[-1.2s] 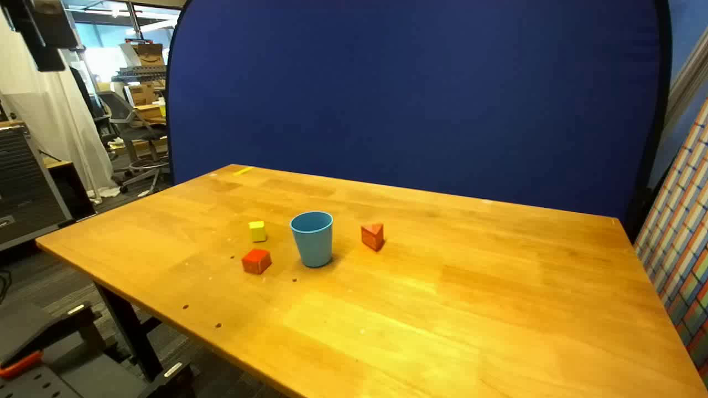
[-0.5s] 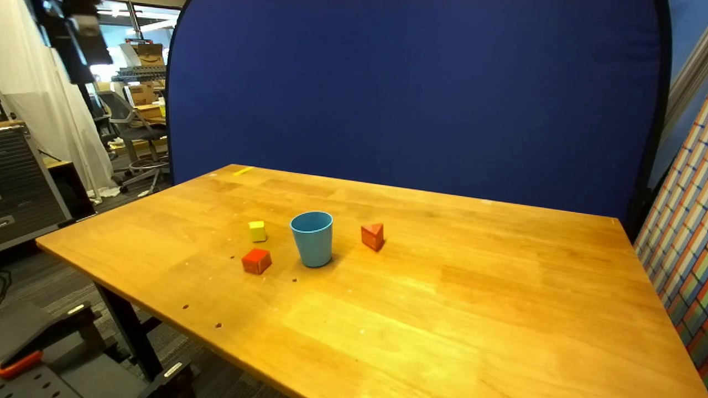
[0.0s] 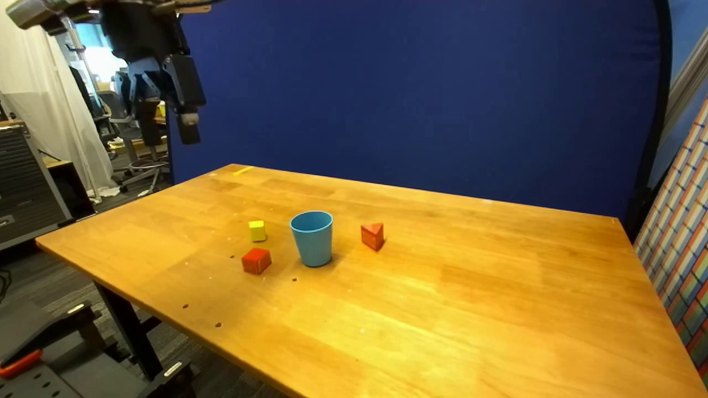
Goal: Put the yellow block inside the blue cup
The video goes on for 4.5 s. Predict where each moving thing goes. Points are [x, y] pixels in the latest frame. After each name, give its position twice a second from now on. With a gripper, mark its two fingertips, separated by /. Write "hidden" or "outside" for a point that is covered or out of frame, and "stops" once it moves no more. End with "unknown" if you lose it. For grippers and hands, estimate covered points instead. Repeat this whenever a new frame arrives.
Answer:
yellow block: [258, 231] [258, 231] [258, 231] [258, 232] [257, 233] [260, 228] [277, 204] [293, 190] [306, 209] [317, 228]
gripper: [193, 143]/[157, 146] [230, 182]/[188, 179] [258, 215]/[224, 209] [279, 228]/[252, 221] [270, 235]/[248, 225] [256, 238]/[246, 233] [266, 232]/[259, 229] [285, 180]/[279, 179] [285, 193]/[280, 191] [290, 203]/[280, 198]

